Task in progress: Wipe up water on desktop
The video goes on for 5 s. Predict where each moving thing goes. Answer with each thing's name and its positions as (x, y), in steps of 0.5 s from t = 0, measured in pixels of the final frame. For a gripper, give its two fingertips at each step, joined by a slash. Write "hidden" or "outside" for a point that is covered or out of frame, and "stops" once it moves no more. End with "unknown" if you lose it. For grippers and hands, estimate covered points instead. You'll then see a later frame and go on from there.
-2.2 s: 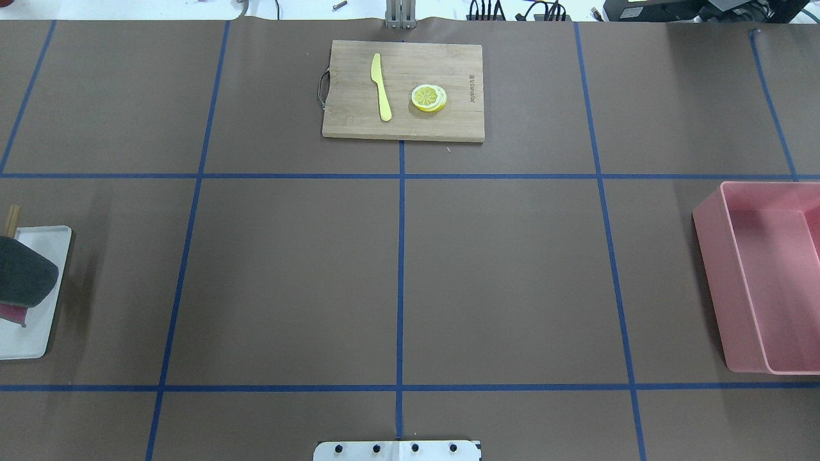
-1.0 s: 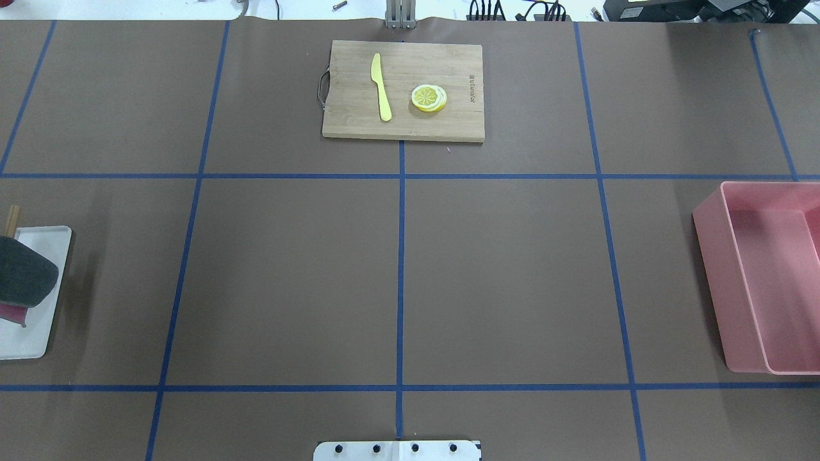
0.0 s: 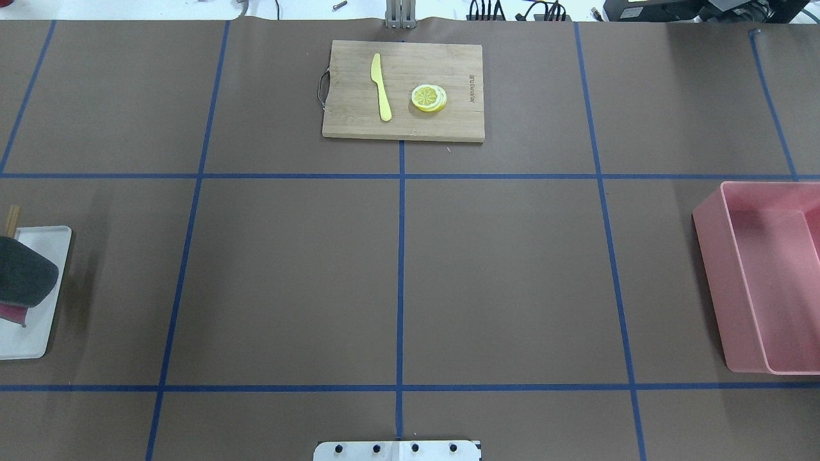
grey and pink cloth: (22, 277) (22, 277) (22, 277) (22, 277) (22, 277) (22, 276) (23, 277) (25, 286) (27, 289) (44, 278) (125, 226)
robot's right gripper: outside outside outside (800, 176)/outside (799, 176)/outside (795, 178)/outside (793, 179)/outside (792, 180)/outside (792, 180)/outside (792, 181)/outside (780, 172)/(819, 162)

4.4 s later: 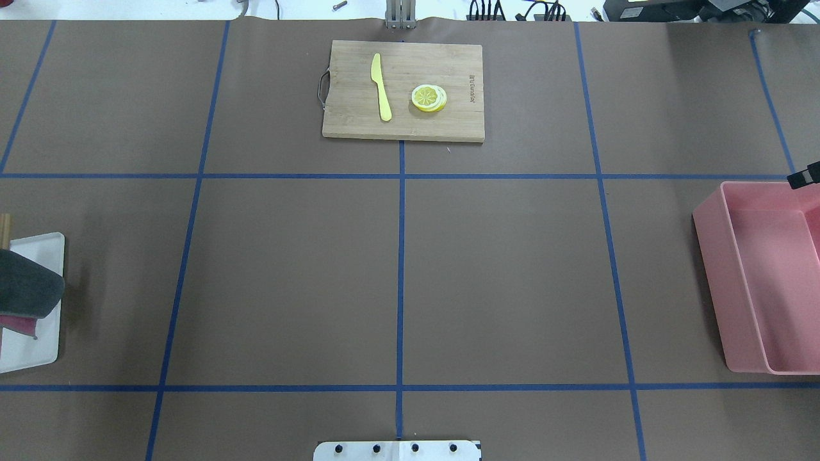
grey and pink cloth: (27, 289) (108, 237) (189, 185) (270, 133) (332, 149) (369, 173) (386, 195) (387, 208) (387, 211) (409, 218) (477, 235)
robot's left gripper: outside outside (40, 145)/(41, 144) (241, 98)/(242, 97) (331, 121)/(332, 120) (360, 143)/(361, 142) (379, 167)/(380, 166) (384, 181)/(384, 180) (374, 183)/(382, 174) (285, 148)/(326, 90) (164, 89)/(200, 30)
robot's right gripper: (792, 181)/outside (788, 178)/outside (679, 155)/(724, 149) (518, 179)/(568, 174) (415, 231)/(470, 216) (384, 235)/(441, 216) (372, 239)/(429, 219) (366, 243)/(404, 229) (379, 237)/(381, 236) (392, 252)/(395, 251) (459, 271)/(462, 271)

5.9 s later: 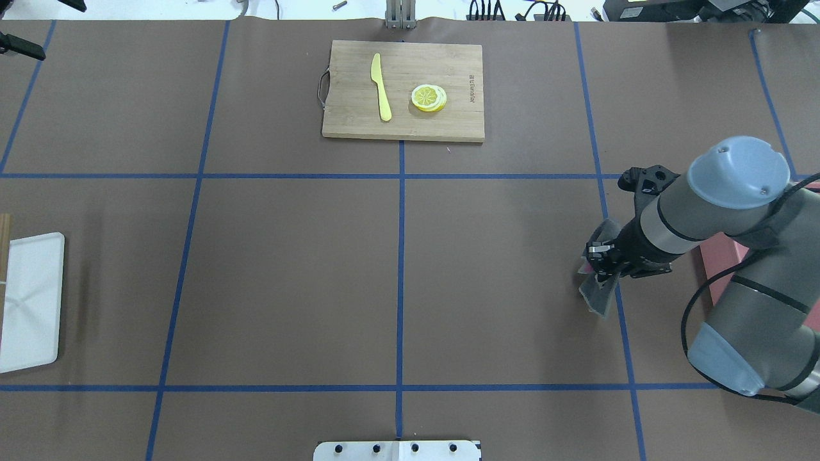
grey and pink cloth: (600, 266) (548, 266) (497, 265) (529, 255) (503, 260) (448, 266) (483, 259) (567, 245) (628, 212) (718, 196) (802, 218)
robot's left gripper: (40, 51)/(78, 8) (34, 53)/(72, 12) (34, 54)/(73, 14) (32, 54)/(71, 16) (33, 53)/(72, 16) (31, 55)/(70, 17) (31, 56)/(70, 20) (31, 55)/(70, 19) (27, 55)/(66, 19) outside/(19, 25) outside
robot's right gripper: (588, 276)/(590, 277) (443, 273)/(445, 274) (414, 269)/(416, 269) (541, 255)/(543, 256) (523, 262)/(525, 263) (432, 269)/(434, 270) (509, 264)/(511, 265) (563, 254)/(565, 255) (640, 207)/(642, 208) (774, 202)/(776, 203) outside

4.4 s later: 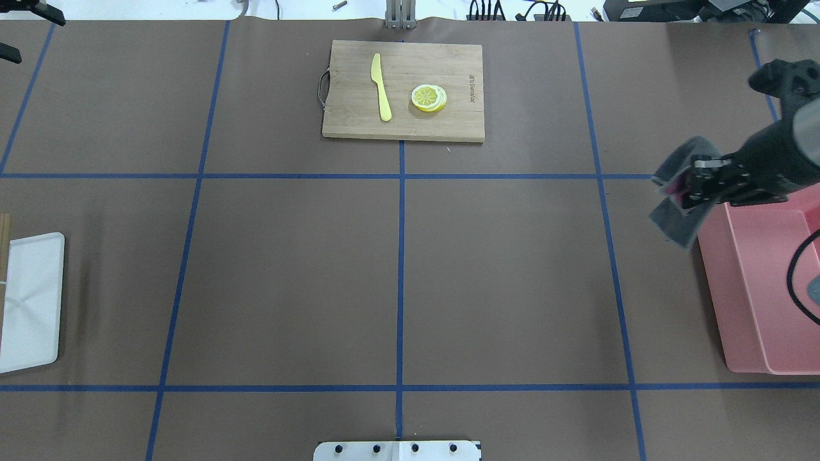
grey and pink cloth: (685, 192) (806, 212) (787, 240) (773, 261) stops
robot's left gripper: outside/(36, 23) outside outside outside outside outside outside outside outside outside outside
robot's right gripper: (746, 202)/(748, 202) outside outside outside outside outside (809, 221)/outside (784, 203)/outside (770, 204)/(816, 195) (770, 211)/(816, 203) (772, 216)/(817, 208)

